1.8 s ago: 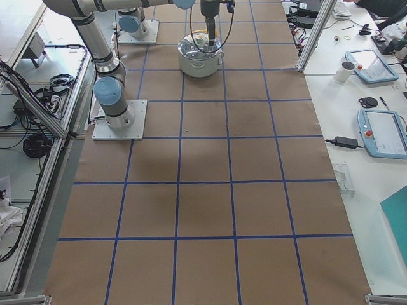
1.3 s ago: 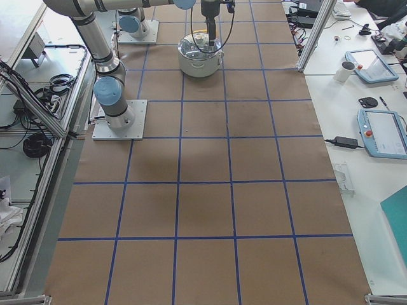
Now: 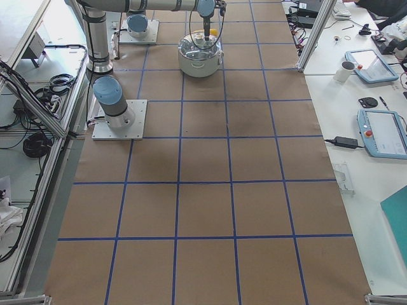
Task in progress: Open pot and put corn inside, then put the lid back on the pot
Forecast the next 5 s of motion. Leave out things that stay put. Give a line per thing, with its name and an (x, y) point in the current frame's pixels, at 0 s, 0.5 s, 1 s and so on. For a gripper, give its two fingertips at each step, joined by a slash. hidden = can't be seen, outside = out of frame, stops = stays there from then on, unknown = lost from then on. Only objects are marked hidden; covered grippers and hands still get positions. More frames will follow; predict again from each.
glass pot lid: (200, 45) (200, 45) (200, 45) (200, 43) (200, 39) (205, 43) (210, 48) (209, 50) stops
yellow corn cob: (205, 32) (205, 32) (205, 32) (205, 32) (205, 32) (208, 22) (211, 12) (210, 22) (208, 32) (202, 40) (200, 42)
robot's left gripper: (206, 11)/(209, 17) (207, 20)/(210, 25) (206, 27)/(208, 32) (204, 31)/(206, 36) (204, 33)/(206, 35) (206, 26)/(208, 29) (213, 12)/(214, 14) (216, 22)/(217, 25) (211, 34)/(212, 37) (206, 40)/(207, 42) (202, 42)/(203, 45)
robot's right gripper: (206, 31)/(207, 41) (202, 35)/(202, 45) (201, 37)/(200, 45) (201, 39)/(201, 44) (201, 32)/(201, 37) (210, 33)/(210, 39) (213, 39)/(213, 46) (210, 41)/(210, 47) stops

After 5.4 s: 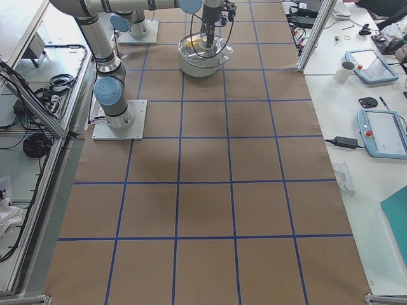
glass pot lid: (207, 51) (207, 51) (206, 49) (203, 45) (201, 41) (200, 40) (198, 42) stops
yellow corn cob: (198, 43) (199, 49) stops
robot's left gripper: (200, 44)/(201, 46) (200, 41)/(202, 47) (201, 36)/(204, 44) (210, 8)/(211, 15) outside outside outside outside stops
robot's right gripper: (209, 41)/(209, 48) (209, 41)/(209, 48) (209, 41)/(208, 47) (207, 34)/(207, 40) (204, 32)/(204, 37) (201, 36)/(201, 41) (200, 37)/(199, 42) (200, 37)/(199, 42) stops

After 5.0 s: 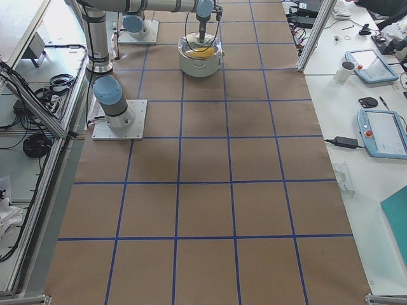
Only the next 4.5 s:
robot's right gripper: (202, 38)/(202, 43) (202, 39)/(201, 44) (202, 39)/(201, 44) (201, 40)/(201, 45) (201, 38)/(201, 46) (204, 29)/(203, 39) (213, 33)/(212, 45) (213, 38)/(213, 51) (212, 35)/(213, 48) (211, 35)/(212, 48)

